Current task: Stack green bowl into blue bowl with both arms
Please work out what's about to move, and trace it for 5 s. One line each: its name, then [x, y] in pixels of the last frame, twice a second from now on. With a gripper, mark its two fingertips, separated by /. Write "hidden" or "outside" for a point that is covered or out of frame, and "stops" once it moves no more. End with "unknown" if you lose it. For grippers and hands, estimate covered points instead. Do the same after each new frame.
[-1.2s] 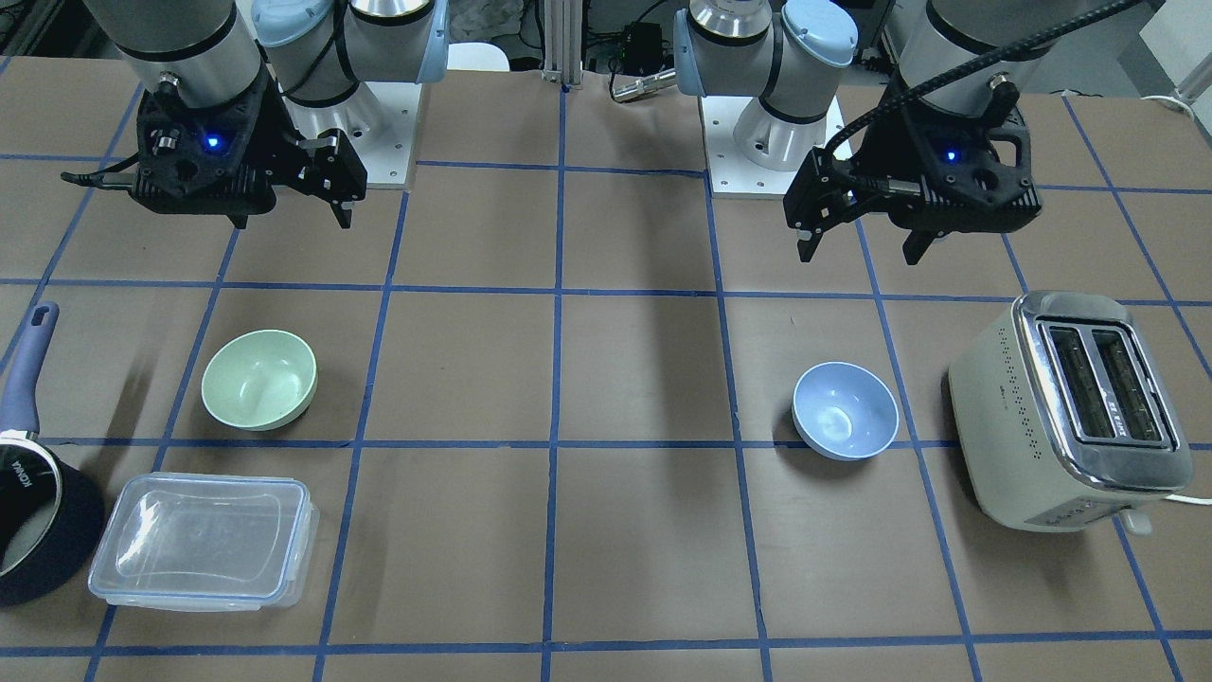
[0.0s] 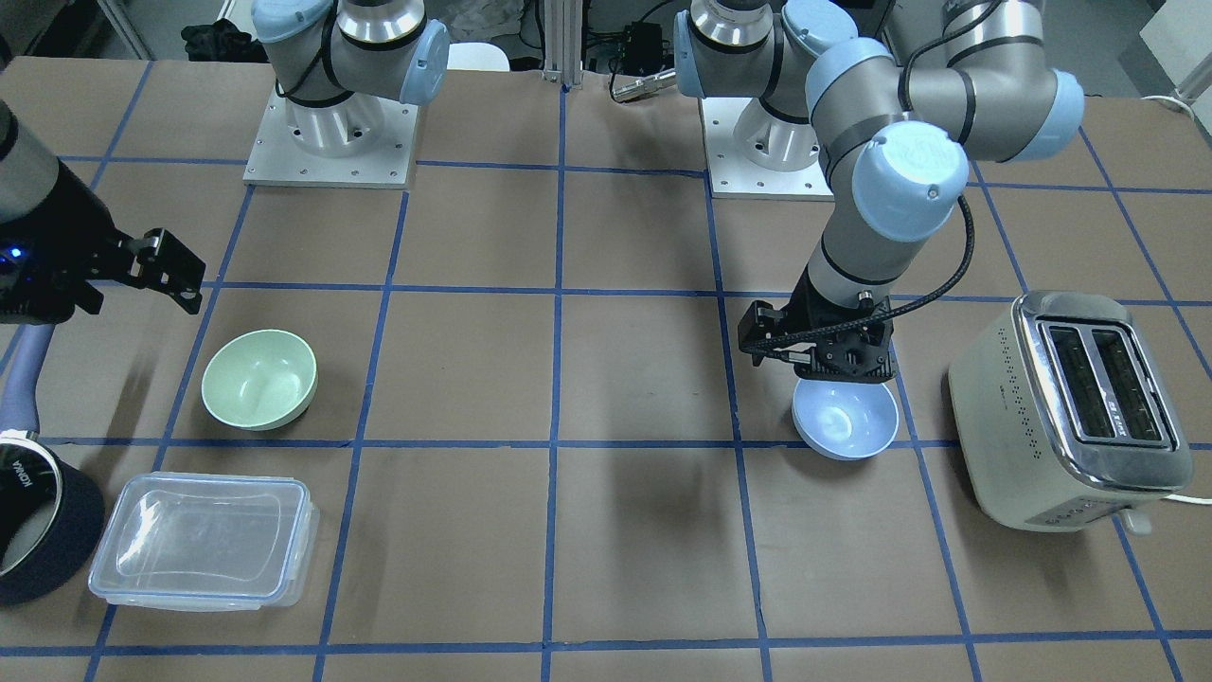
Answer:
green bowl: [259, 379] [259, 379] [260, 379] [261, 379] [256, 379] [230, 380] [287, 382] [371, 384] [441, 388] [490, 397] [540, 405]
blue bowl: [845, 411] [845, 411] [796, 415] [739, 419] [676, 420] [596, 410] [572, 410] stops
robot's left gripper: [831, 364]/[758, 360] [833, 398]/[766, 396] [814, 414]/[772, 412] [770, 421]/[766, 421] [604, 416]/[600, 416] [527, 408]/[523, 408] [522, 425]/[503, 425] [660, 428]/[585, 421] [883, 342]/[790, 331] [890, 272]/[798, 265] [880, 266]/[788, 259]
robot's right gripper: [197, 306]/[105, 306] [196, 367]/[116, 369] [234, 387]/[163, 391] [247, 386]/[194, 390] [226, 385]/[221, 385] [193, 386]/[188, 386] [194, 388]/[189, 389] [278, 393]/[273, 394] [429, 394]/[425, 394] [516, 398]/[512, 398] [530, 399]/[505, 402]

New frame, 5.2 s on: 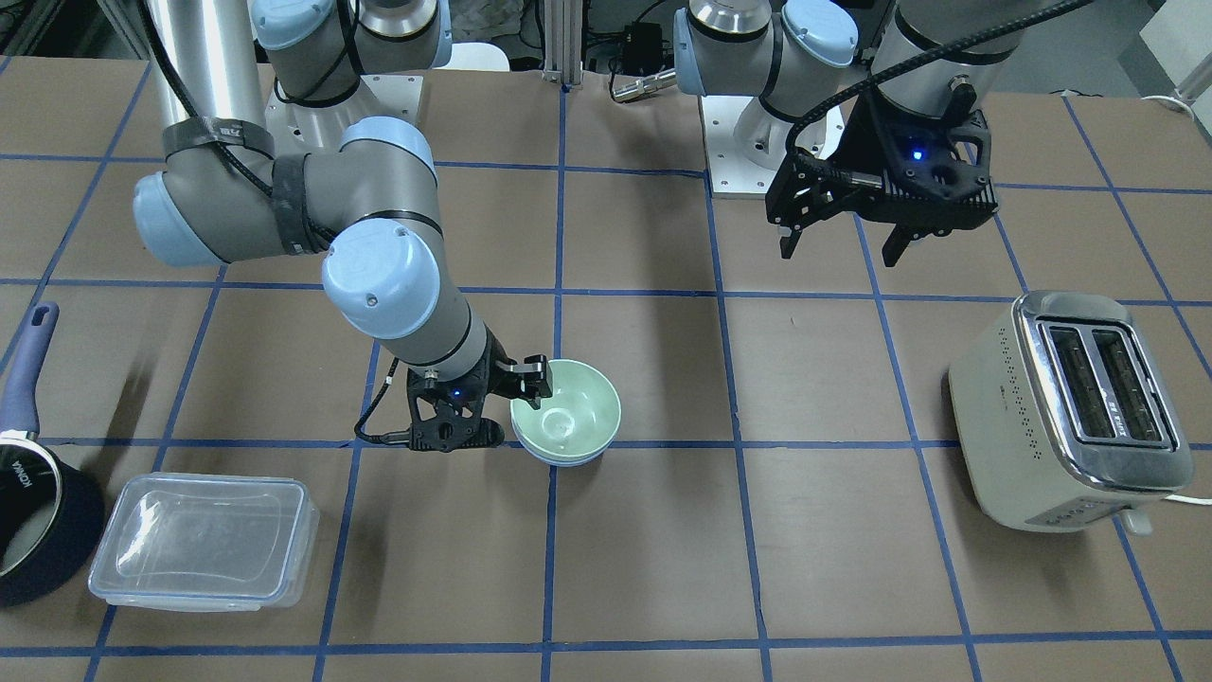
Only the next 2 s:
robot's right gripper: [528, 401]/[478, 404] [422, 375]/[343, 371] [353, 292]/[264, 285] [346, 246]/[256, 238] [344, 229]/[252, 221]

